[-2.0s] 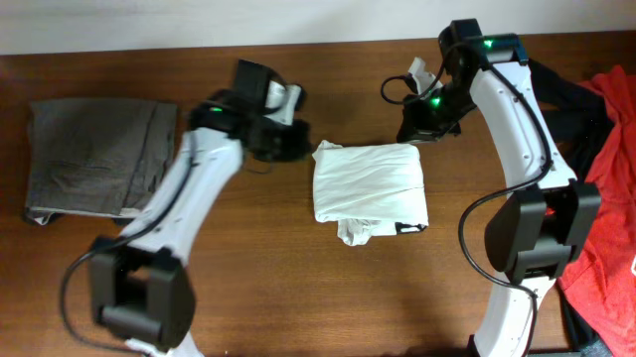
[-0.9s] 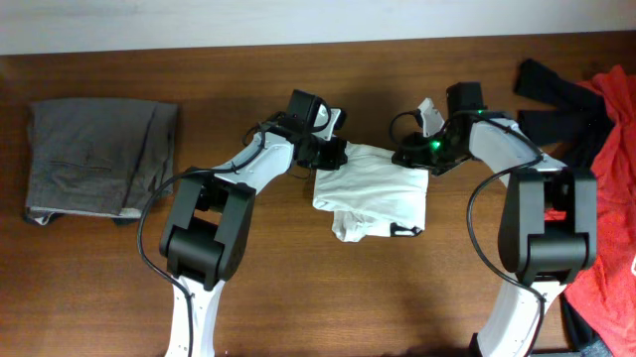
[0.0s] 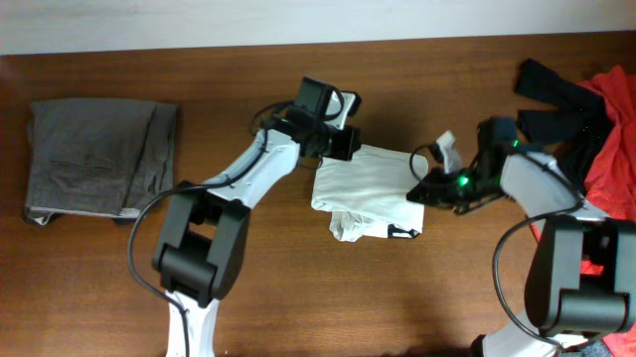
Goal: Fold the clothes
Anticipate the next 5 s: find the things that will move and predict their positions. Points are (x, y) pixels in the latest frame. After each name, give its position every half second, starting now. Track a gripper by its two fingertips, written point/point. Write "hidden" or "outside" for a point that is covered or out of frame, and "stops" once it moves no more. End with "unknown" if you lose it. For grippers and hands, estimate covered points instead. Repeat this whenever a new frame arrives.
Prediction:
robot's left gripper: (361, 143)/(361, 143) (358, 161)/(358, 161) (357, 137)/(357, 137) (371, 182)/(371, 182) (363, 214)/(363, 214) (357, 236)/(357, 236) (345, 191)/(345, 191) (329, 203)/(351, 207) (318, 191)/(356, 201) (312, 197)/(349, 207) (345, 189)/(368, 198)
robot's right gripper: (408, 197)/(409, 197) (400, 232)/(400, 232) (401, 248)/(401, 248) (402, 213)/(402, 213) (408, 208)/(408, 208) (413, 211)/(413, 211) (413, 190)/(426, 196) (419, 181)/(455, 193) (424, 181)/(461, 194) (424, 181)/(461, 194) (458, 171)/(495, 190)

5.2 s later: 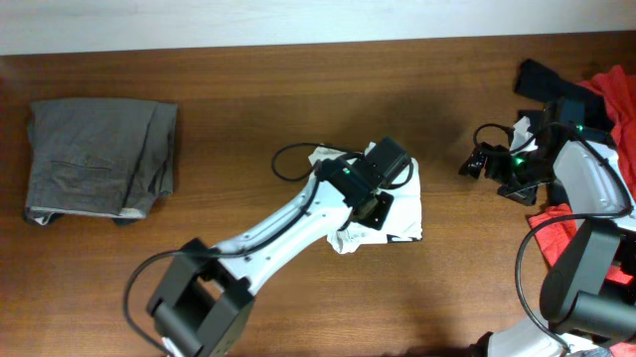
white folded shirt: (366, 197) (352, 191) (327, 179) (321, 178) (321, 178) (321, 178) (317, 177) (309, 176) stops
robot's left gripper: (361, 205)/(371, 208) (354, 232)/(354, 232) (267, 176)/(273, 178) (282, 158)/(322, 157) (280, 196)/(320, 189) (277, 189)/(317, 181) (297, 185)/(305, 184) (267, 181)/(299, 180) (252, 160)/(296, 154) (254, 181)/(296, 173) (256, 171)/(297, 163)

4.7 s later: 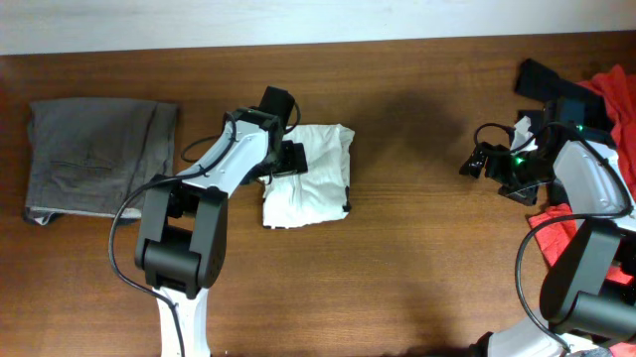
white folded shirt: (305, 176) (305, 173) (302, 173) (295, 178) (243, 147) (173, 137) (136, 142) (99, 148) (85, 153) stops
robot's left gripper: (255, 175)/(297, 167) (259, 168)/(296, 160) (271, 162)/(285, 160) (272, 163)/(275, 163) (232, 120)/(236, 121) (153, 114)/(159, 115) (81, 111)/(88, 111) (64, 132)/(74, 131) (17, 141)/(51, 131) (52, 141)/(52, 141) (66, 175)/(66, 175)

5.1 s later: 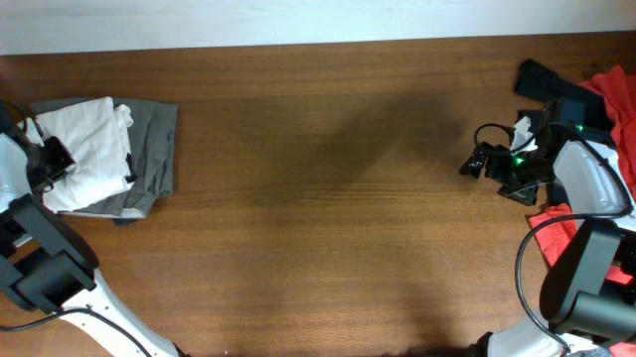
robot's left gripper: (65, 173)/(65, 173) (44, 98)/(46, 97) (87, 83)/(138, 64) stops
robot's right gripper: (462, 171)/(498, 191) (462, 171)/(498, 190) (462, 171)/(498, 191) (461, 171)/(498, 191) (459, 146)/(510, 148) (492, 297)/(563, 261) (475, 250)/(543, 228) (442, 212)/(498, 198) (440, 211)/(494, 203) (436, 218)/(487, 211) (436, 219)/(487, 212)

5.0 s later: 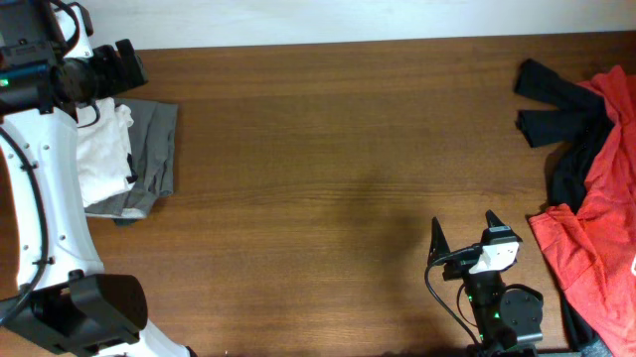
robot's left gripper: (88, 83)/(140, 64) (89, 83)/(141, 64) (80, 73)/(154, 63) (134, 219)/(199, 219) (165, 215)/(220, 218) (172, 219)/(225, 223) (172, 221)/(225, 225) (175, 229)/(226, 230) stops

